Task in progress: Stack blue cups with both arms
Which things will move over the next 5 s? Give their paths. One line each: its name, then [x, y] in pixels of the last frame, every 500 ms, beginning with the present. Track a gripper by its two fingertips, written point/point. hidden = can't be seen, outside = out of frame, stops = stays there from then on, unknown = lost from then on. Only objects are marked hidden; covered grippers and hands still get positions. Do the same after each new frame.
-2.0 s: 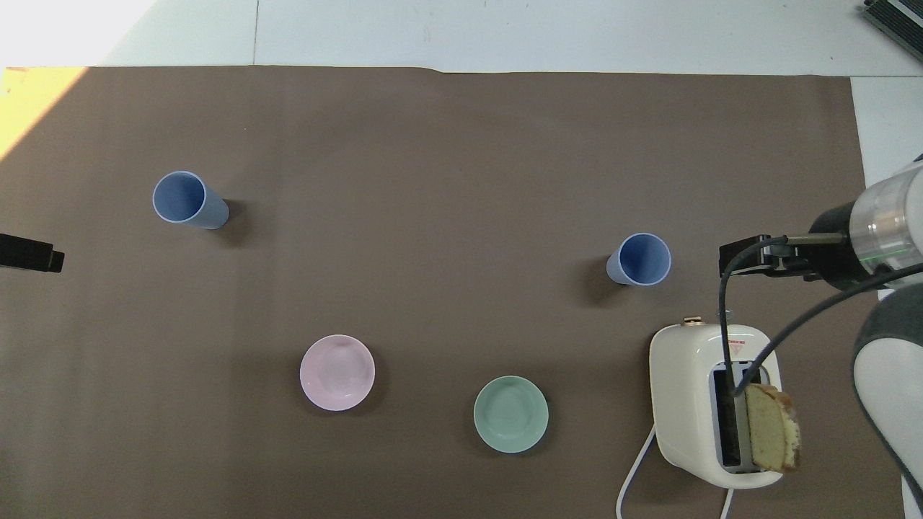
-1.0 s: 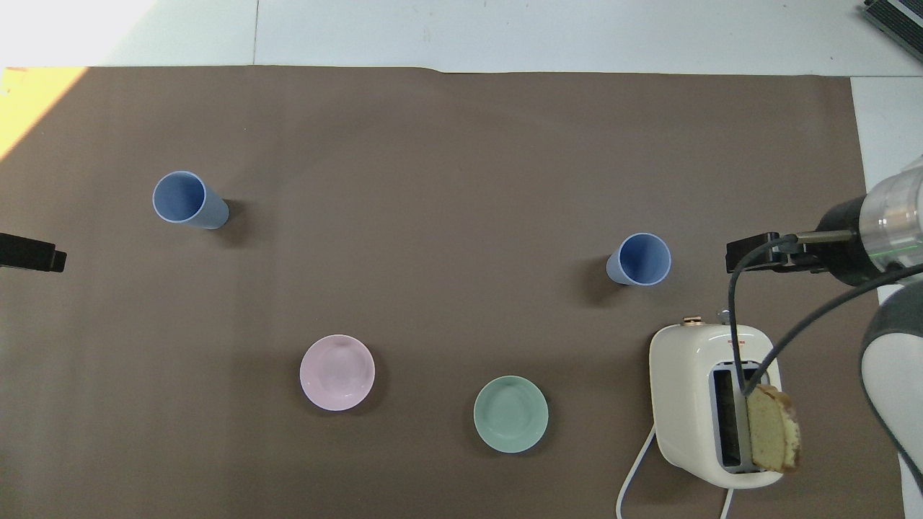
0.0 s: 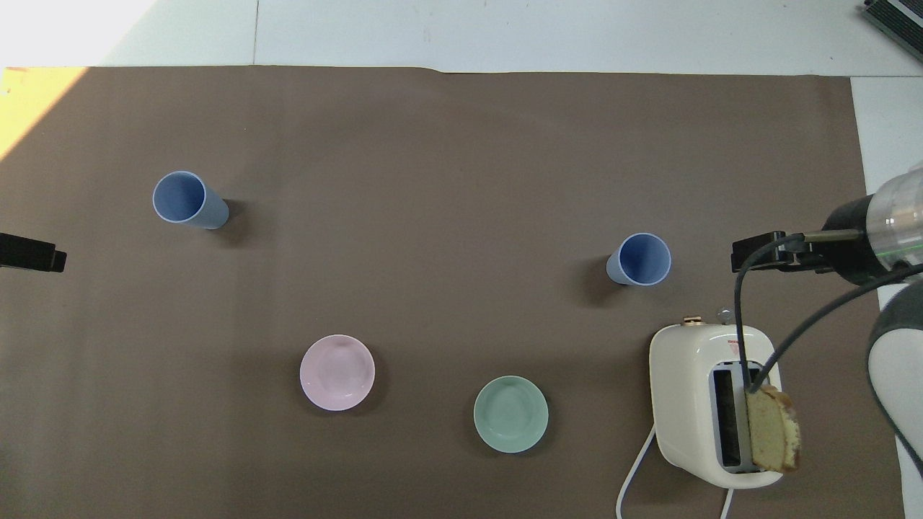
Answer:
robot's left gripper: [52, 260]/outside [52, 260]/outside [52, 260]/outside [52, 260]/outside [52, 260]/outside [54, 260]/outside [54, 260]/outside [54, 254]/outside [51, 240]/outside [70, 202]/outside [95, 175]/[27, 166]

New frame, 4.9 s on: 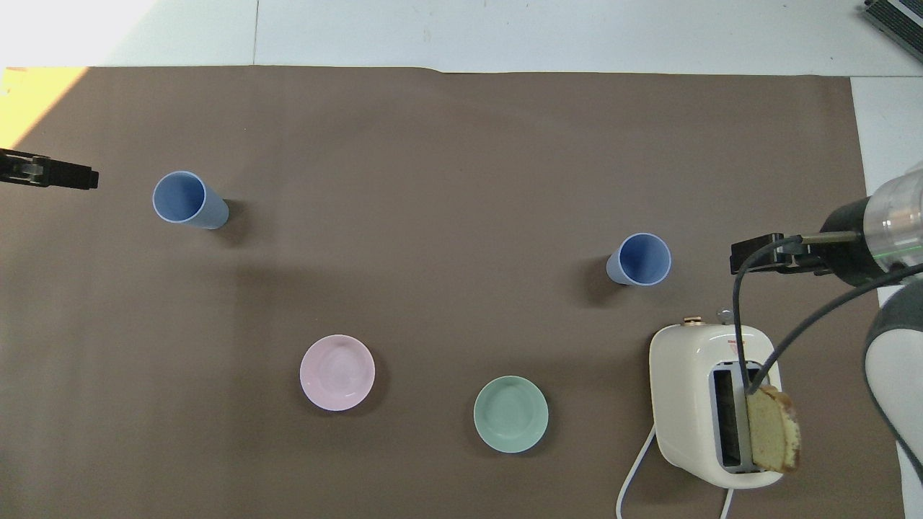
blue cup: [189, 199] [189, 199] [189, 199] [189, 198] [189, 194] [233, 196] [324, 220] [390, 245] [418, 260] stops
robot's left gripper: [85, 177]/[14, 167] [130, 174]/[69, 167] [169, 190]/[115, 186] [171, 203]/[146, 202] [167, 199]/[165, 199] [186, 188]/[184, 188] [302, 218]/[299, 218] [391, 253]/[389, 253] [401, 261]/[399, 261] [415, 258]/[377, 255] [327, 233]/[266, 230]
robot's right gripper: [814, 265]/[736, 265] [814, 265]/[736, 265] [814, 265]/[736, 265] [814, 265]/[736, 265] [814, 265]/[736, 265] [814, 266]/[736, 265] [814, 266]/[736, 265] [812, 267]/[735, 267] [812, 268]/[735, 268] [812, 263]/[735, 263] [781, 267]/[712, 266]

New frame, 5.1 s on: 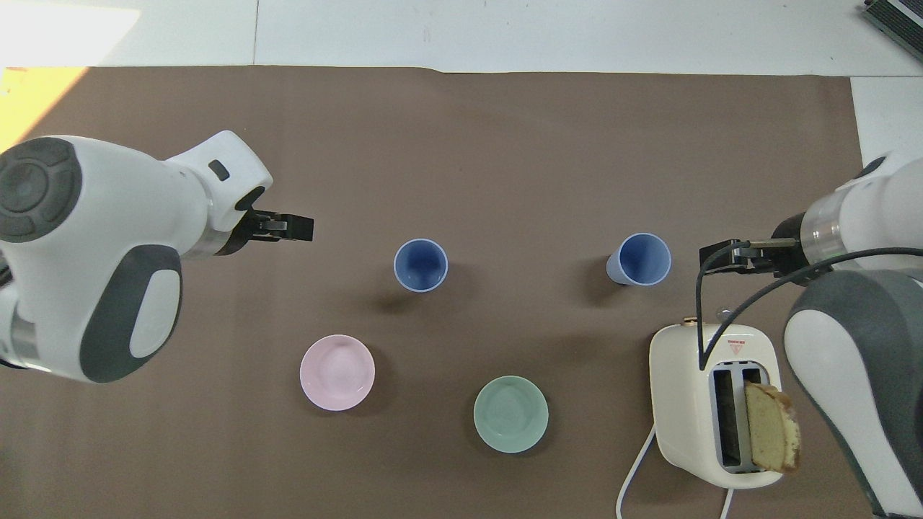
blue cup: [639, 259] [639, 259] [639, 259] [639, 259] [637, 259] [615, 244] [530, 242] [461, 247] [424, 249] [414, 250] [418, 254]
robot's left gripper: [302, 229]/[239, 225] [173, 202]/[99, 193] [86, 211]/[4, 204] [76, 222]/outside stops
robot's right gripper: [773, 269]/[706, 268] [736, 264]/[677, 262] [716, 255]/[661, 253] [696, 256]/[648, 254] [659, 258]/[651, 258] [637, 246]/[635, 246] [557, 249]/[555, 248] [484, 264]/[481, 263] [458, 253]/[455, 252] [446, 258]/[443, 258] [447, 262]/[444, 261]

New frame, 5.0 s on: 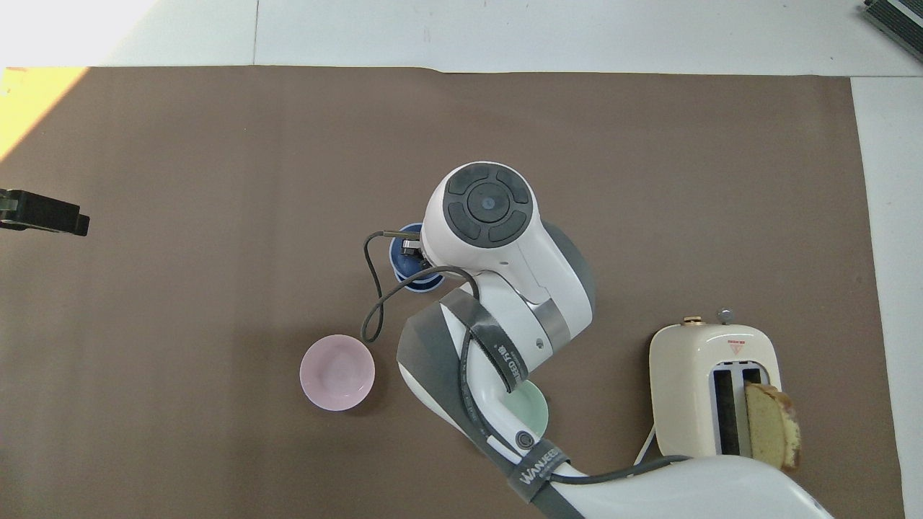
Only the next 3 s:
robot's right gripper: [447, 262]/[444, 261] [455, 267]/[440, 264] [486, 261]/[430, 248] [608, 226]/[538, 215] [746, 237]/[661, 231] [805, 227]/[724, 224] [800, 229]/[720, 227]

